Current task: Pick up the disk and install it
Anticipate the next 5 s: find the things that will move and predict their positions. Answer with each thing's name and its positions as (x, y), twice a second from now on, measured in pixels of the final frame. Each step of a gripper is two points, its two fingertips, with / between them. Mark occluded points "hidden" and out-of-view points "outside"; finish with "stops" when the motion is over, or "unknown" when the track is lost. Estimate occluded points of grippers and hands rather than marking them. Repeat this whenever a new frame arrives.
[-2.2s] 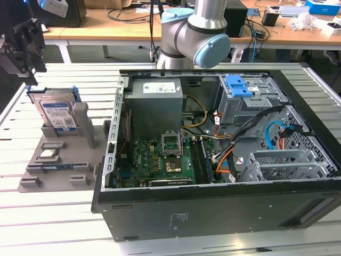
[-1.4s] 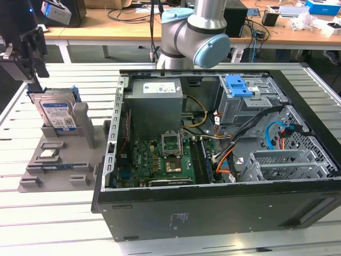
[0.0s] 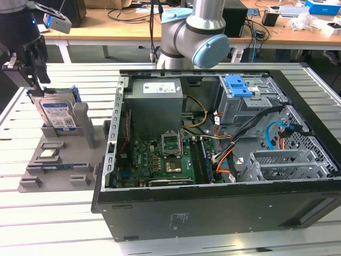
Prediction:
hard disk in blue caddy: (58, 111) (58, 111) (59, 110) (59, 110) (59, 109) (59, 109) (59, 109) (58, 107) (57, 103) (55, 99) (54, 96)
gripper: (47, 84)/(40, 96) (48, 86)/(42, 99) (50, 90)/(44, 103) (51, 94)/(46, 106) (53, 100)/(50, 107) (53, 100)/(50, 107) (53, 100)/(50, 107) (52, 98)/(49, 105) (50, 93)/(47, 101) (48, 89)/(45, 96) (46, 84)/(42, 91)

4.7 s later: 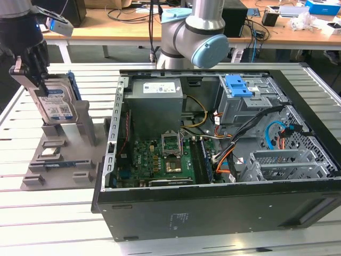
hard disk in blue caddy: (55, 99) (53, 94) (51, 90) (50, 87) (48, 83) (46, 78) (44, 73) (42, 68) (41, 63) (38, 58) (36, 51)
gripper: (47, 87)/(44, 94) (45, 82)/(41, 89) (44, 78)/(40, 85) (42, 75)/(38, 82) (40, 71)/(37, 78) (38, 66)/(34, 73) (36, 60)/(32, 67) (33, 54)/(29, 61) (31, 49)/(26, 56) (28, 44)/(24, 50) (25, 37)/(21, 44)

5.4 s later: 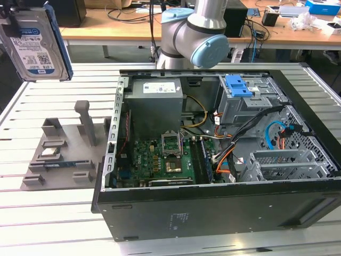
hard disk in blue caddy: (34, 45) (31, 39) (29, 34) (26, 24) (24, 16) (22, 10) (23, 10) (25, 10) (31, 10) (38, 10) (47, 10)
gripper: (23, 31)/(18, 38) (20, 24)/(14, 30) (16, 15)/(10, 21) (11, 5)/(5, 10) outside outside outside outside outside outside outside

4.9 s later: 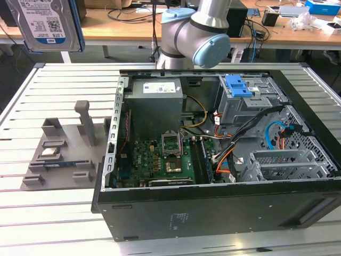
hard disk in blue caddy: (45, 10) (54, 10) (64, 10) (72, 10) (83, 10) (93, 10) (100, 10) (110, 10) (119, 10) (128, 10) (138, 10)

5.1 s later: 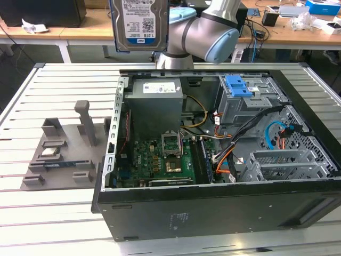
hard disk in blue caddy: (140, 10) (148, 10) (157, 10) (166, 10) (174, 10) (183, 10) (192, 10) (200, 10) (208, 10) (214, 10) (214, 9)
gripper: outside outside outside outside/(162, 0) outside/(172, 0) outside/(181, 1) outside/(188, 1) outside/(196, 1) outside/(206, 2) outside/(212, 2) outside/(212, 2)

